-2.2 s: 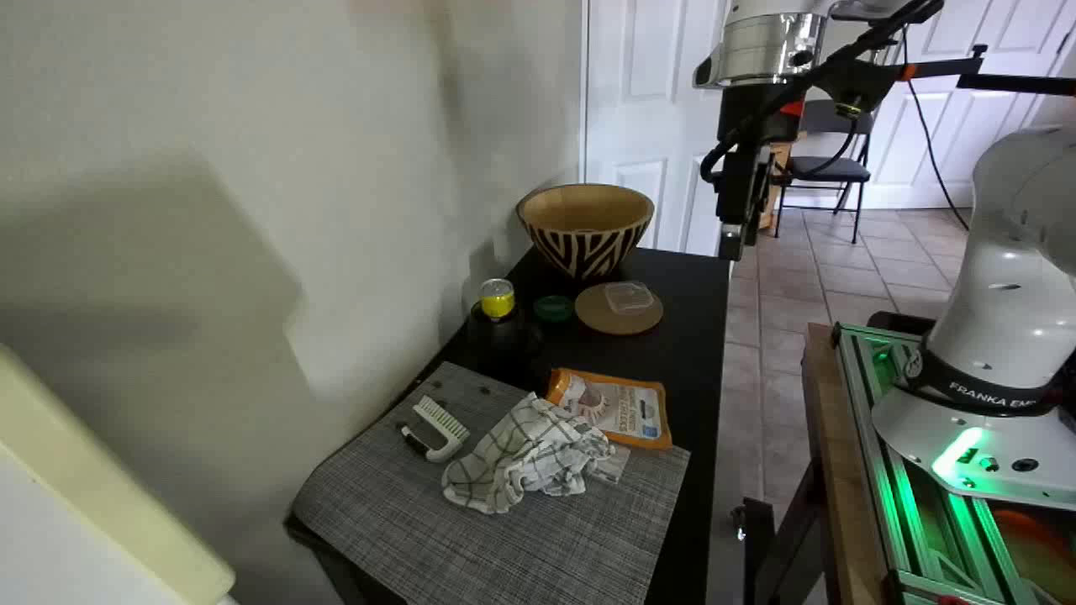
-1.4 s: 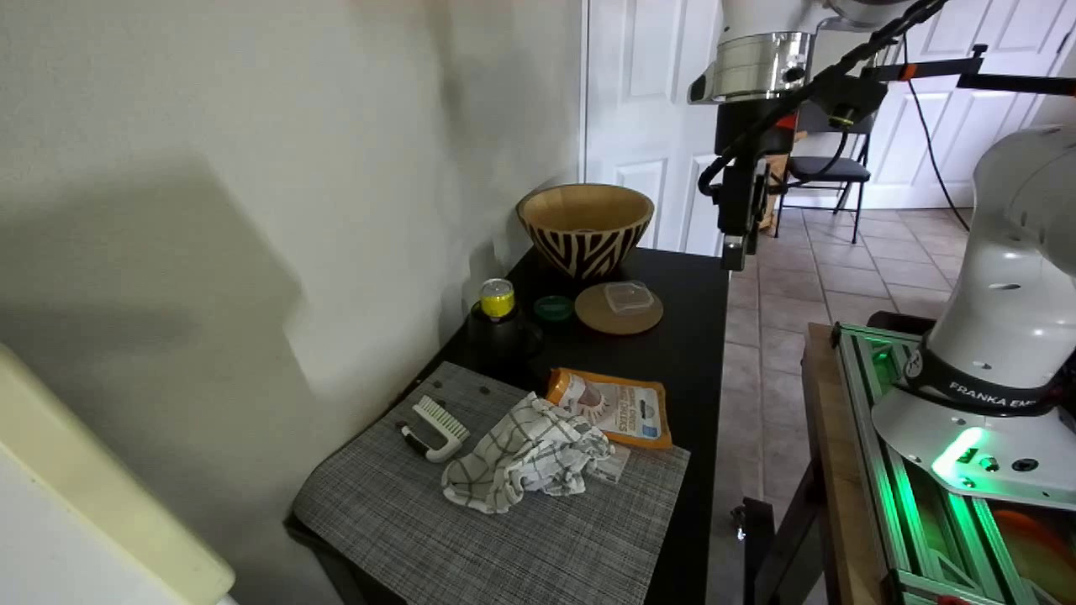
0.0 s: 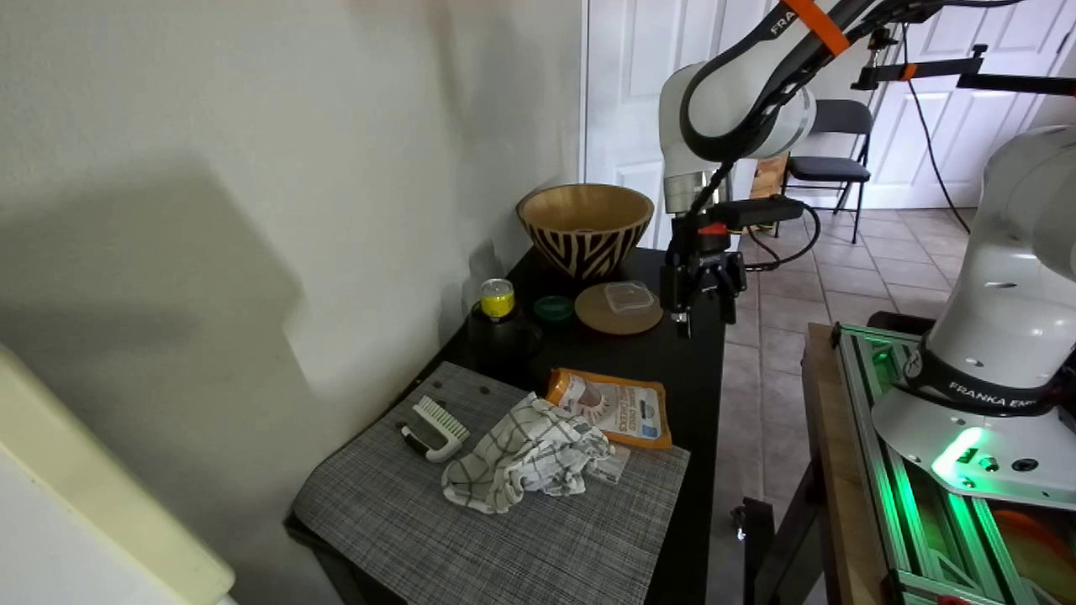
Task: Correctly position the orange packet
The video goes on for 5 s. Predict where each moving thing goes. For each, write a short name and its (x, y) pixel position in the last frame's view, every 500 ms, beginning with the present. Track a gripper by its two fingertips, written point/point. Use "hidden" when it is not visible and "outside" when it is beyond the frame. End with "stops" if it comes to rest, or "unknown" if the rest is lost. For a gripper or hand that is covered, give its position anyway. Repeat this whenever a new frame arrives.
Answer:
orange snack packet: (609, 408) (609, 408) (609, 408) (607, 408) (601, 407) (595, 407) stops
gripper: (727, 324)/(688, 338) (705, 358)/(663, 369) (693, 394)/(651, 408) (681, 410)/(638, 423) (662, 417)/(633, 425) (657, 420)/(634, 427) (676, 413)/(630, 424) (683, 412)/(631, 422) (665, 404)/(615, 412) (647, 408)/(612, 413) (627, 412)/(620, 413)

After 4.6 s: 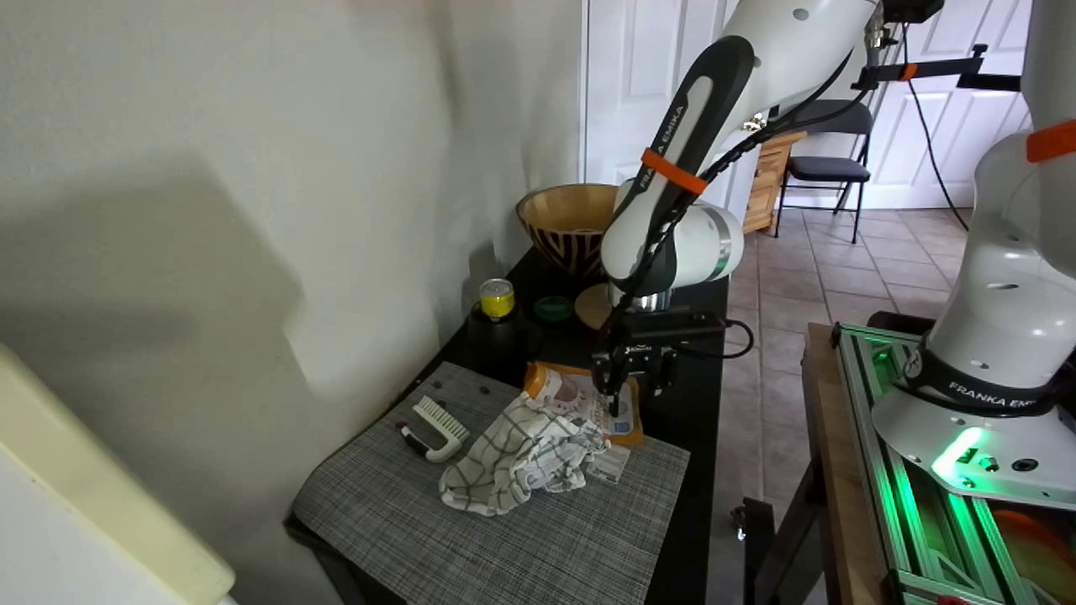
orange snack packet: (583, 403) (590, 401) (593, 381) (602, 336) (651, 303) (680, 282) (662, 279) (637, 266) (610, 269) (583, 272) (548, 287)
gripper: (644, 410)/(614, 414) (624, 412)/(623, 412) (648, 388)/(647, 388) (628, 314)/(627, 314) (665, 267)/(664, 268) (707, 254)/(706, 254) (675, 249)/(674, 250) (654, 222)/(653, 222) (643, 227)/(642, 228) (610, 218)/(609, 219) (558, 239)/(557, 240)

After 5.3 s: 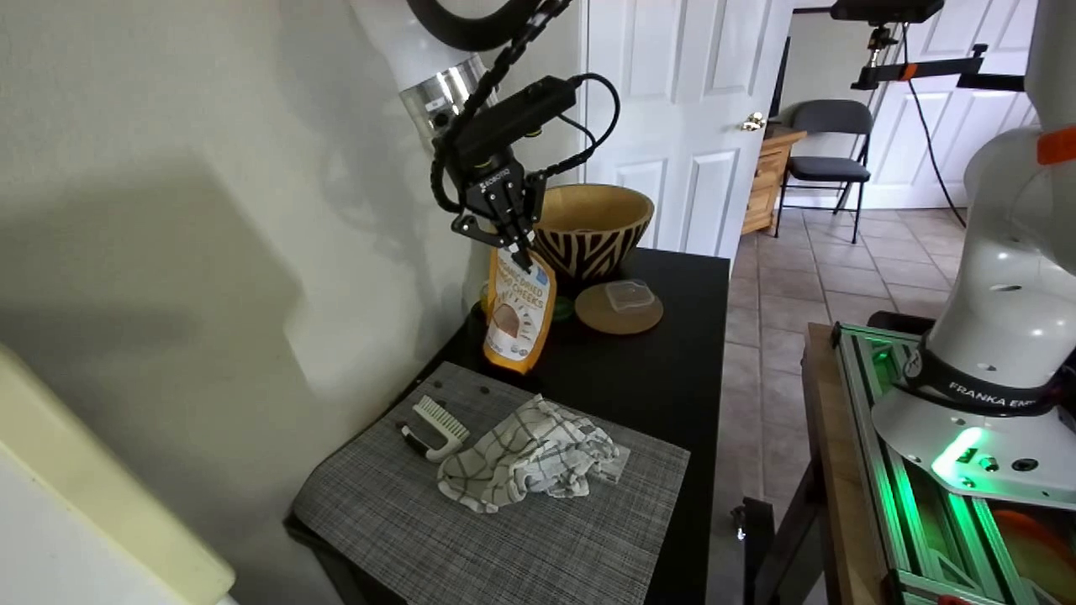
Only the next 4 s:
orange snack packet: (518, 309) (498, 330) (484, 355) (483, 367) (486, 375) (489, 382) (488, 383) (484, 377) (482, 375)
gripper: (531, 259)/(530, 260) (504, 281)/(503, 283) (489, 311)/(487, 312) (488, 318)/(487, 320) (490, 322)/(488, 323) (494, 340)/(493, 341) (500, 333)/(486, 348) (502, 304)/(462, 346) (496, 290)/(444, 334)

